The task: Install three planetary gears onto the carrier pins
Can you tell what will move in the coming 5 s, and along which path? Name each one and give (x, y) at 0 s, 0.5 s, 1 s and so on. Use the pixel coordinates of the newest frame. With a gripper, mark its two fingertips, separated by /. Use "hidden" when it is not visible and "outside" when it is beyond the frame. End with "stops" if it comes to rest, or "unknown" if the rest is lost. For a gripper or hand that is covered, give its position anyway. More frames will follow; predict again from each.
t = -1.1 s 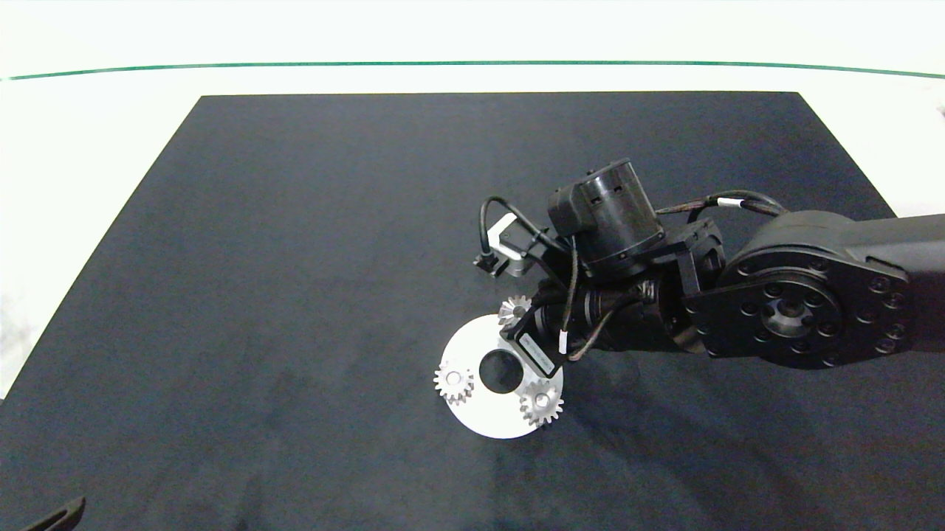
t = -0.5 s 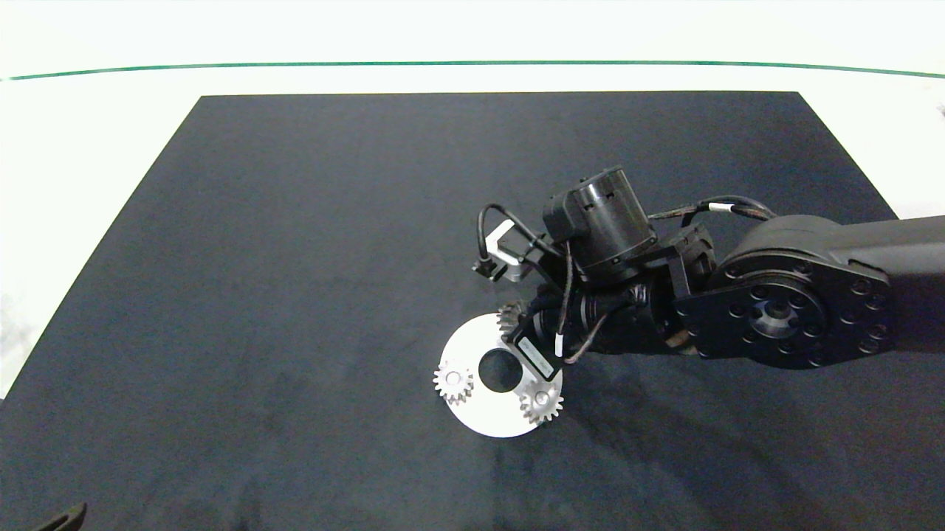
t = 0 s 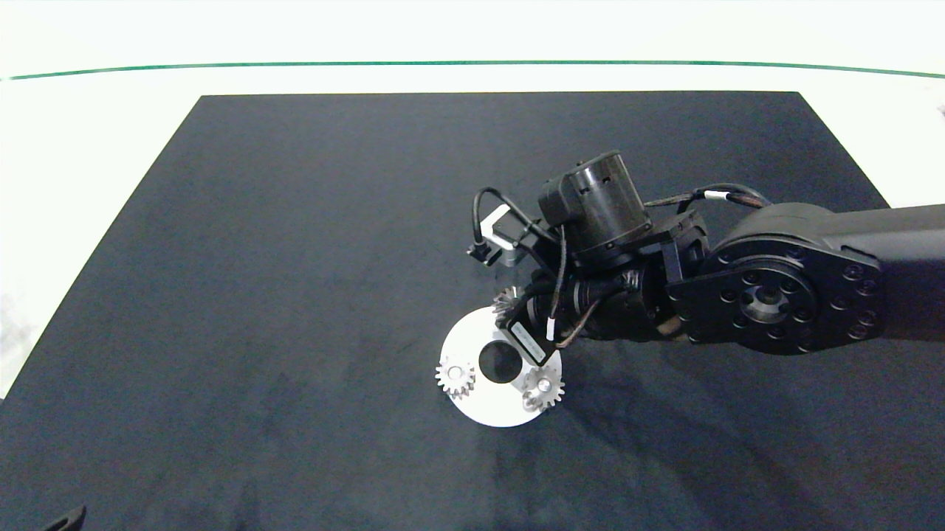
white ring-shaped planet carrier: (501, 364) (501, 364) (501, 353) (501, 347) (501, 344) (501, 342) (501, 342) (499, 344) (501, 350) stops
small silver gear: (512, 307) (511, 310) (508, 298) (505, 292) (506, 292) (510, 280) (502, 277) (495, 282) (500, 289) (504, 296) (506, 302)
small silver gear: (456, 376) (456, 375) (458, 364) stops
small silver gear: (542, 389) (542, 388) (542, 373) (542, 366) (542, 361) (542, 358) (542, 358) (541, 359) (542, 367) stops
robot's left gripper: outside/(66, 509) outside/(66, 511) outside/(71, 518) outside/(70, 520) outside/(66, 529) outside/(60, 528) outside/(58, 530) outside/(56, 530) outside/(54, 530) outside outside/(43, 530)
robot's right gripper: (506, 310)/(516, 299) (507, 314)/(517, 303) (503, 302)/(514, 291) (500, 295)/(510, 285) (505, 299)/(515, 289) (509, 286)/(519, 276) (501, 290)/(511, 280) (497, 296)/(507, 286) (502, 306)/(512, 296) (506, 307)/(516, 297) (494, 330)/(549, 275)

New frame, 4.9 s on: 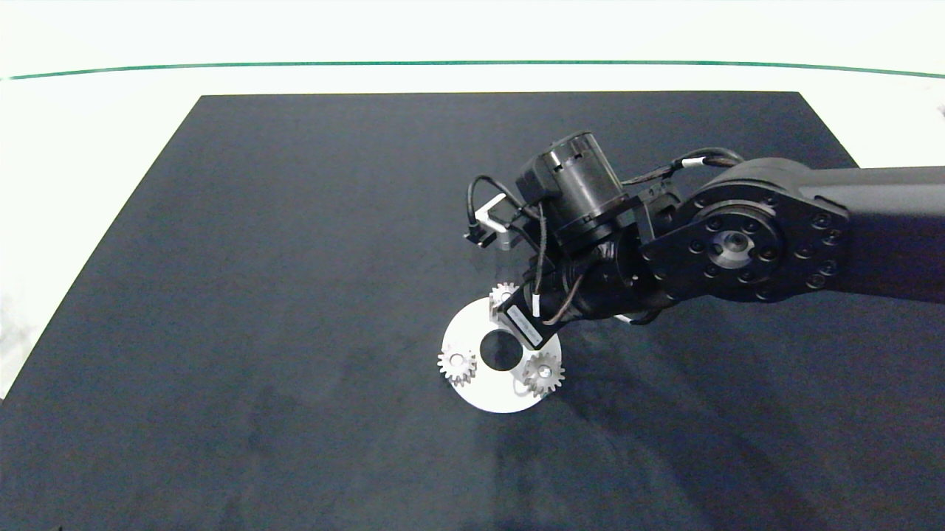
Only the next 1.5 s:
robot's left gripper: outside/(43, 530) outside/(19, 520) outside outside
robot's right gripper: (490, 327)/(544, 274) (529, 312)/(589, 255) (675, 297)/(756, 250) (938, 311)/outside

